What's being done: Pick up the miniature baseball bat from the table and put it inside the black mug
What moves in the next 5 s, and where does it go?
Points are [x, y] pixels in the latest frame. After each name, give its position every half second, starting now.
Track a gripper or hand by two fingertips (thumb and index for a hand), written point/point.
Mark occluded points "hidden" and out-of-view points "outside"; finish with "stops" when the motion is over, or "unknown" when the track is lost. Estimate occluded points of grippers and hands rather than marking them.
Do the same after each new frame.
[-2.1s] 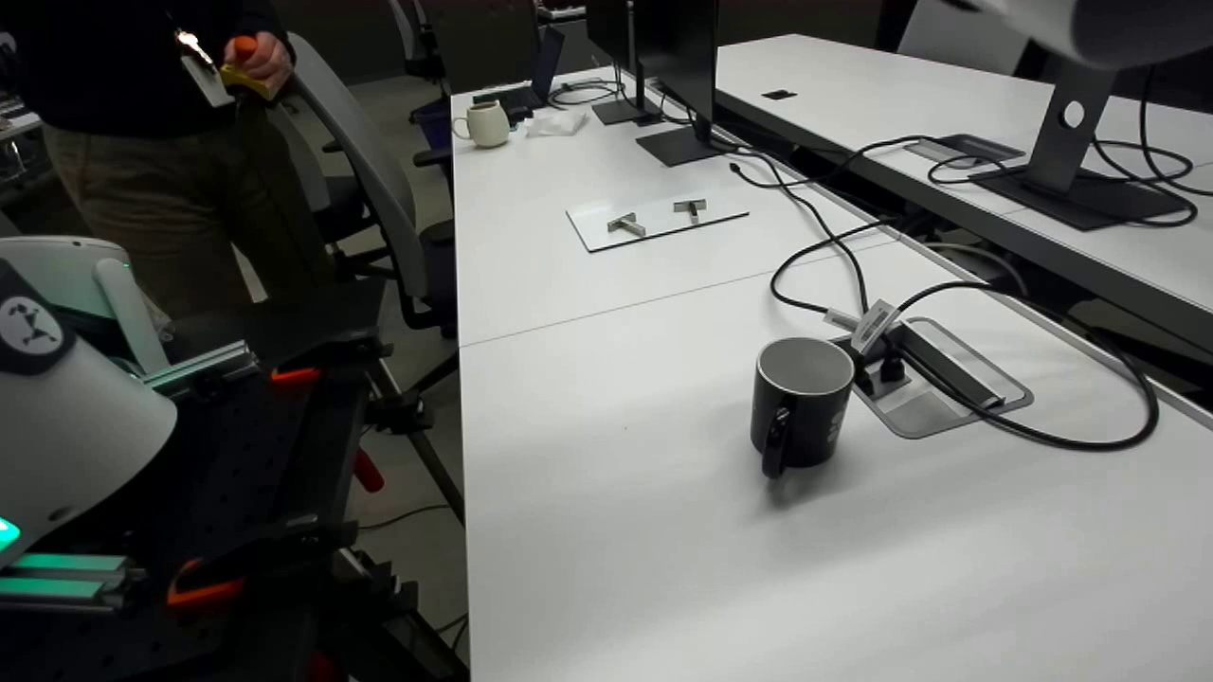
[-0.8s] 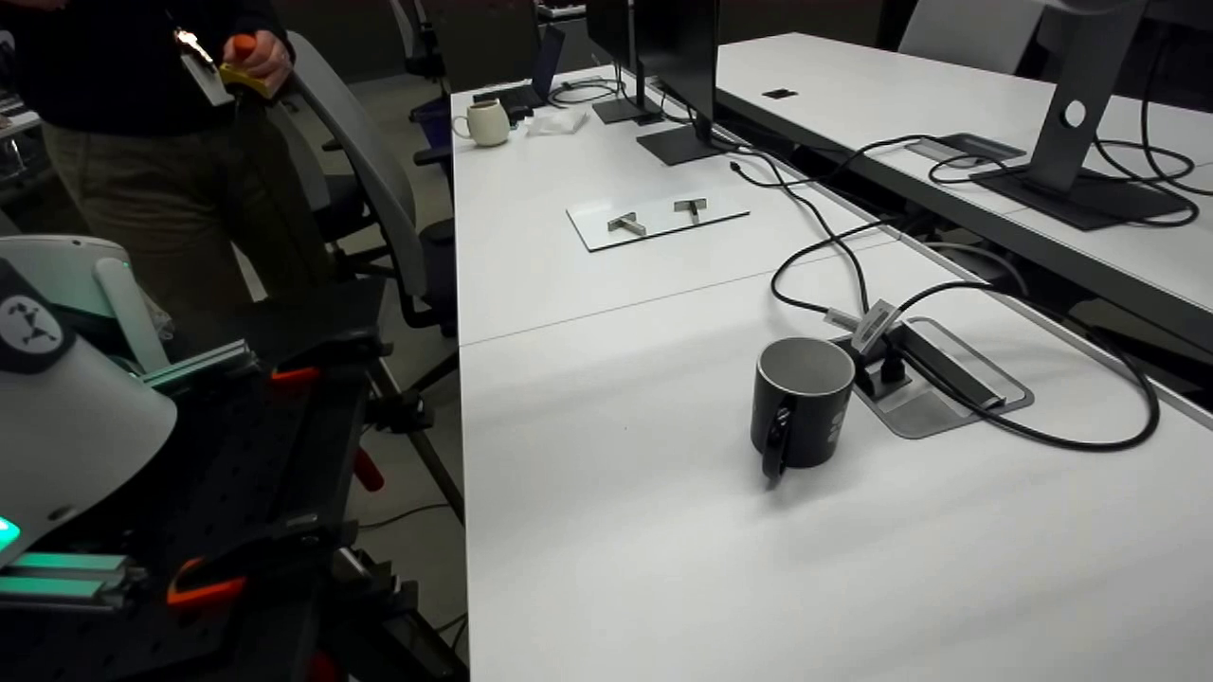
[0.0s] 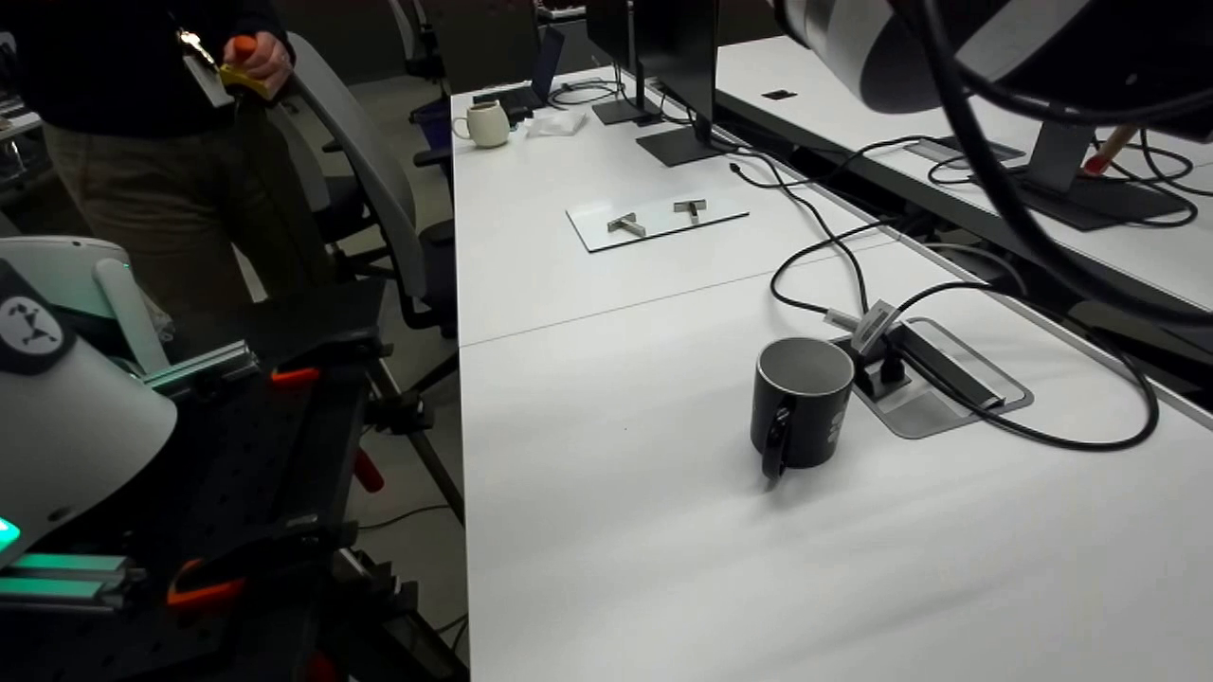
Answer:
miniature wooden bat with red ends: [1143, 114] [1133, 125] hidden hidden [1198, 106] [1198, 106] [1198, 106] hidden hidden hidden [1166, 142]

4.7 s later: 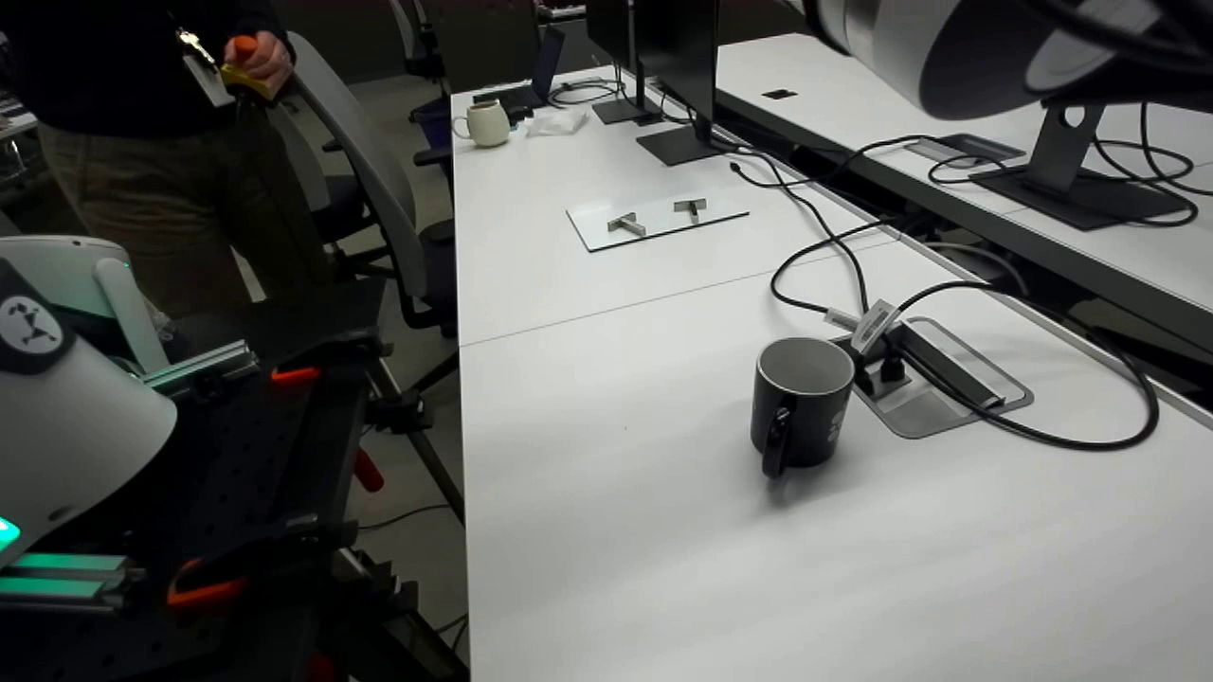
miniature wooden bat with red ends: hidden [1164, 143] [1137, 161] [1205, 245] hidden [1209, 162] [1209, 148] hidden hidden hidden [1147, 155]
gripper: outside outside/[1170, 62] [1206, 92]/[1152, 96] outside outside outside/[1193, 118] outside/[1195, 103] outside/[1172, 43] outside outside [1168, 117]/[1121, 133]

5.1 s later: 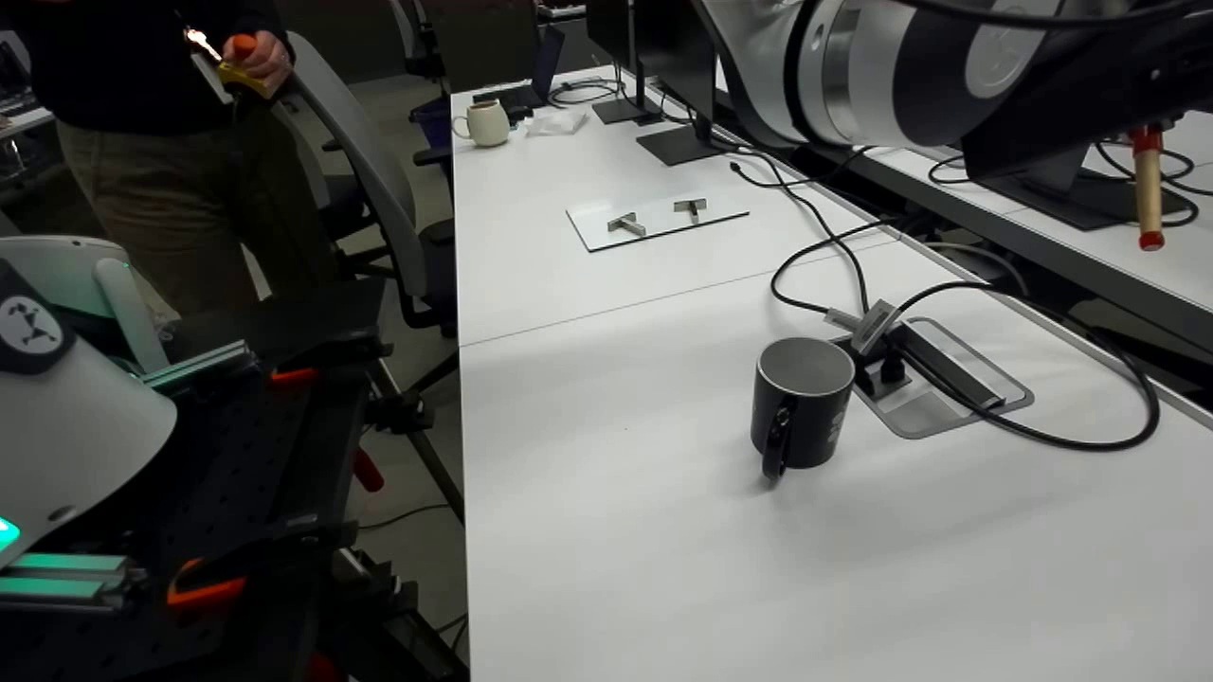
miniature wooden bat with red ends: [1147, 155] [1146, 155] [1145, 155] [1144, 155] [1156, 157] [1191, 165] [1166, 184] [1140, 203] [1128, 201] [1118, 194] [1097, 200]
gripper: [1170, 117]/[1122, 133] [1168, 117]/[1121, 133] [1168, 117]/[1121, 133] [1168, 117]/[1121, 133] [1179, 121]/[1131, 137] outside/[1188, 118] outside/[1183, 98] [1211, 137]/[1179, 141] outside/[1211, 83] outside/[1193, 80] [1173, 129]/[1144, 135]

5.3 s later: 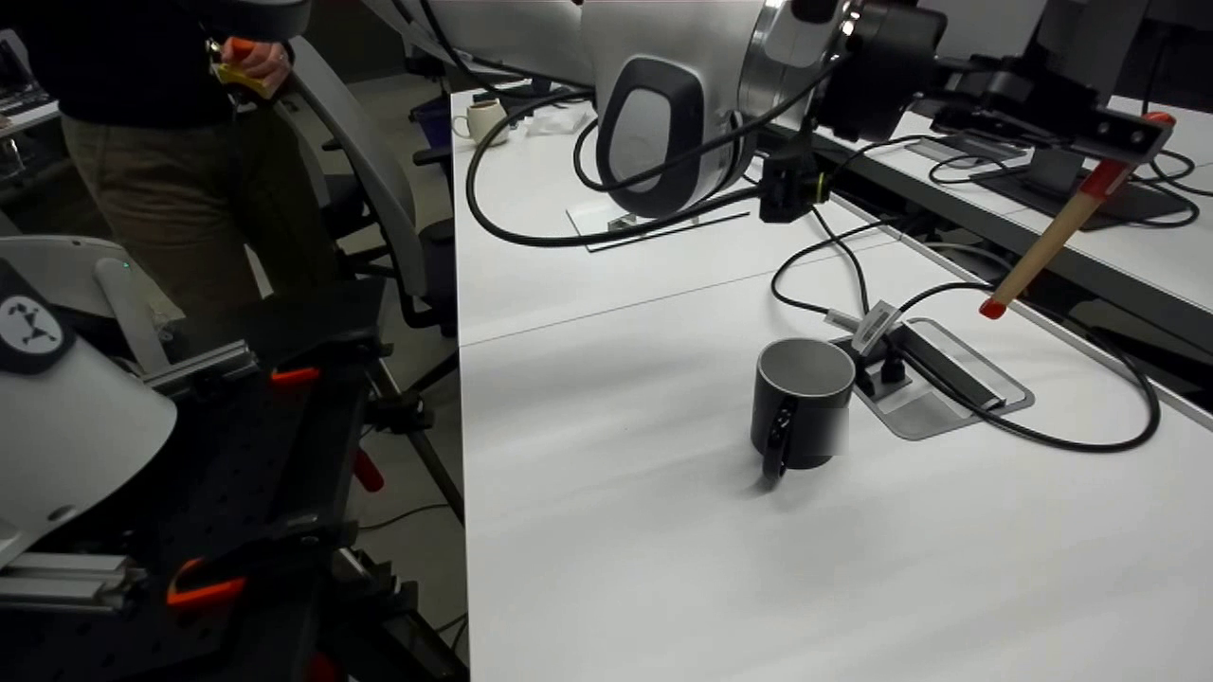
miniature wooden bat with red ends: [1077, 214] [1055, 223] [1049, 225] [1063, 195] [1061, 182] [1044, 180] [984, 137] [902, 146] [864, 199] [855, 200] [845, 200]
gripper: [1159, 141]/[1133, 145] [1141, 148]/[1118, 153] [1133, 146]/[1110, 152] [1148, 131]/[1122, 143] [1135, 95]/[1110, 110] [1133, 93]/[1108, 108] [1045, 55]/[1030, 65] [950, 73]/[943, 74] [913, 142]/[913, 135] [932, 215]/[935, 203] [898, 182]/[898, 174]

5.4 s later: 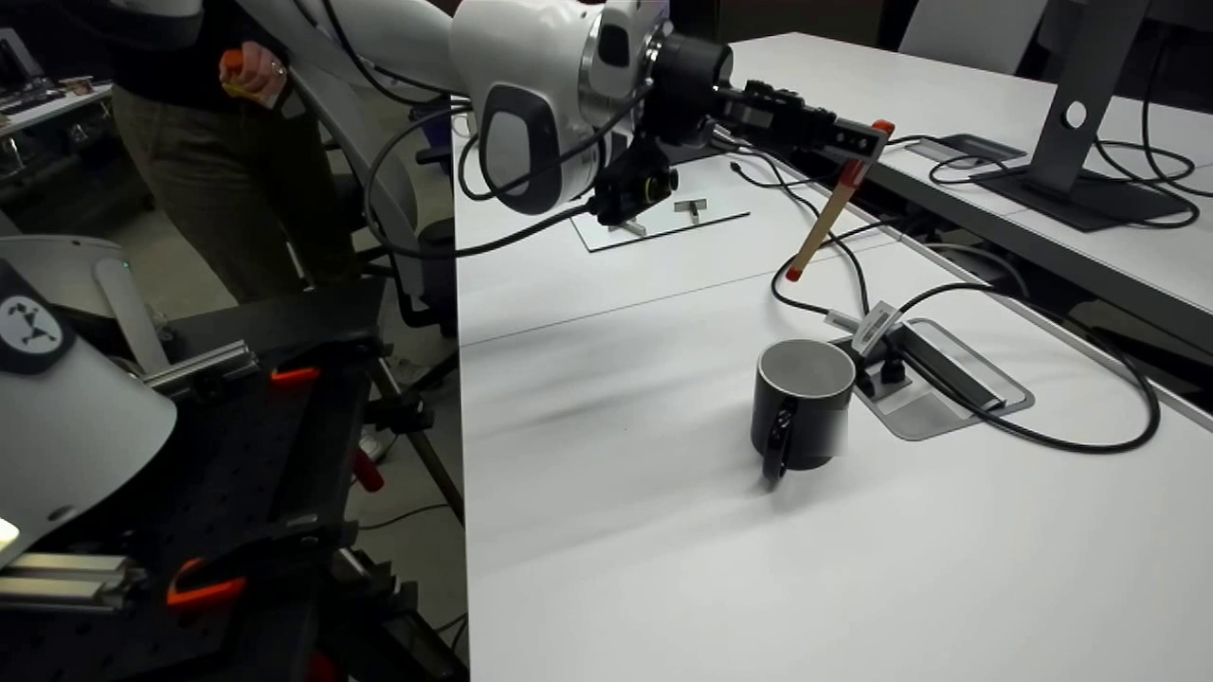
miniature wooden bat with red ends: [838, 201] [846, 192] [852, 195] [858, 211] [850, 269] [831, 357] [818, 378] stops
gripper: [882, 145]/[878, 143] [890, 135]/[886, 133] [895, 140]/[892, 136] [907, 159]/[904, 153] [899, 188]/[898, 181] [889, 214]/[887, 200] [878, 219]/[877, 194] [878, 218]/[875, 196] [896, 160]/[880, 163] [865, 106]/[830, 144] [836, 55]/[786, 114]

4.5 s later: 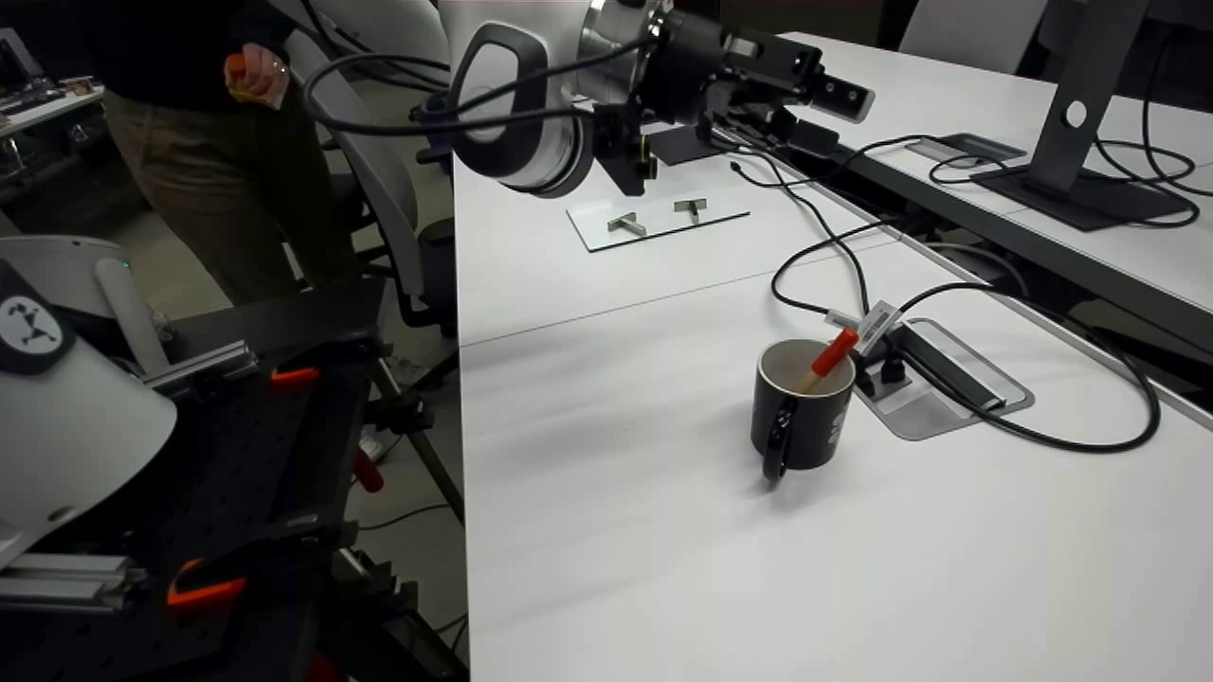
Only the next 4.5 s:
human hand on the left: outside outside outside outside outside outside [151, 5]/[164, 15] [153, 7]/[165, 20] [104, 8]/[117, 23] [38, 11]/[53, 30]
gripper: [867, 109]/[834, 145] [837, 59]/[788, 117] outside/[763, 33] outside outside outside outside outside outside outside

